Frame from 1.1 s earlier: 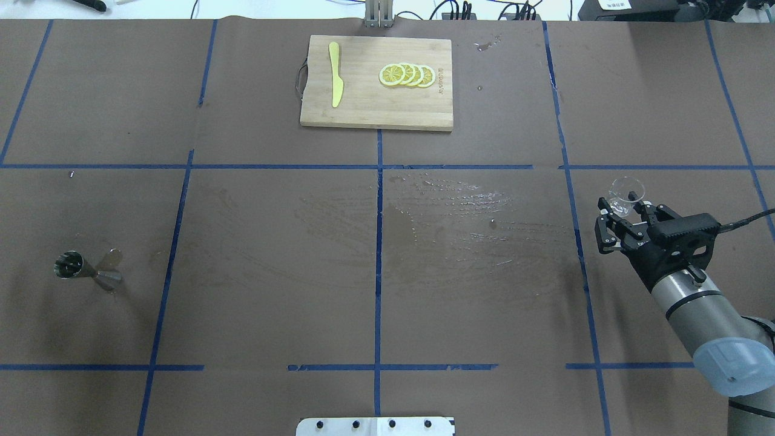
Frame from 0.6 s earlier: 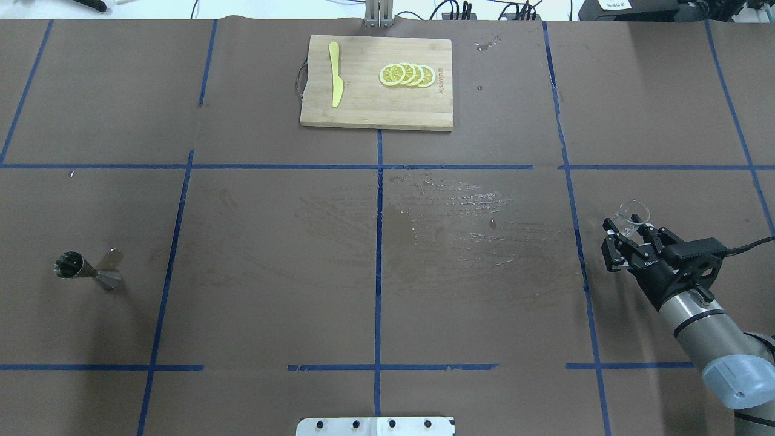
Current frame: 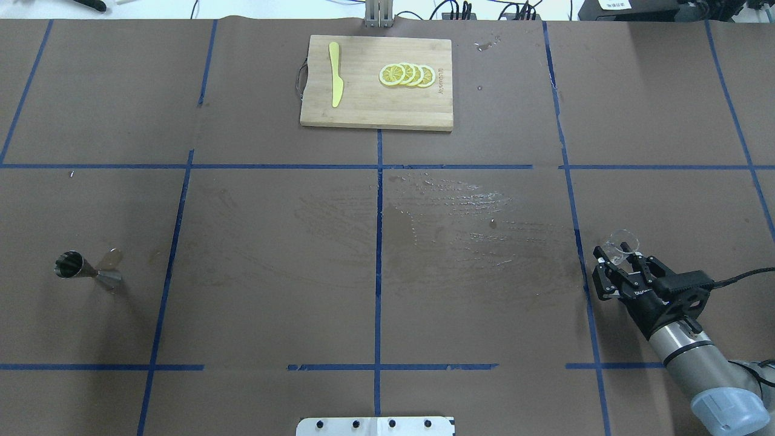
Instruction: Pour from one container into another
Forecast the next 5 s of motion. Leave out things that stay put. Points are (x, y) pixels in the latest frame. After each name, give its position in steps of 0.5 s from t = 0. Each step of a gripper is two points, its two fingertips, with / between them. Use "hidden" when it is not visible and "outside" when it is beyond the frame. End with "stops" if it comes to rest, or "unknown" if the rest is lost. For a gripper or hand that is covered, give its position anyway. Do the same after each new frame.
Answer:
small clear glass cup: (619, 247) (611, 255) (608, 261) stops
robot's right gripper: (597, 250)/(620, 246) (593, 257)/(616, 253) (583, 261)/(615, 255) (581, 266)/(624, 258) (630, 286)/(673, 272) (689, 303)/(729, 289) outside outside outside outside outside

